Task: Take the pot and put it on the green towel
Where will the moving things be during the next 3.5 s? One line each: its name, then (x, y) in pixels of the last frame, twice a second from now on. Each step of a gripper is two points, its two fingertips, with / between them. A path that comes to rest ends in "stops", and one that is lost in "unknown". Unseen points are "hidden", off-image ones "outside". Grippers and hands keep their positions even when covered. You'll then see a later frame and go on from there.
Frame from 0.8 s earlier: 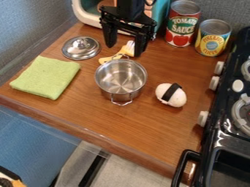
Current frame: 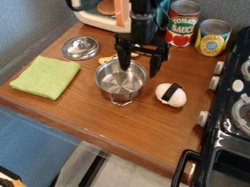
steel pot: (121, 80) (120, 79) (120, 77) (92, 73) (45, 67) (29, 65) (34, 67) (37, 69)
black robot gripper: (125, 70)/(152, 77) (130, 74)/(149, 80) (136, 78)/(146, 82) (111, 75)/(116, 78) (65, 68)/(70, 71) (46, 64)/(55, 67) (46, 62)/(61, 65) (46, 61)/(66, 64)

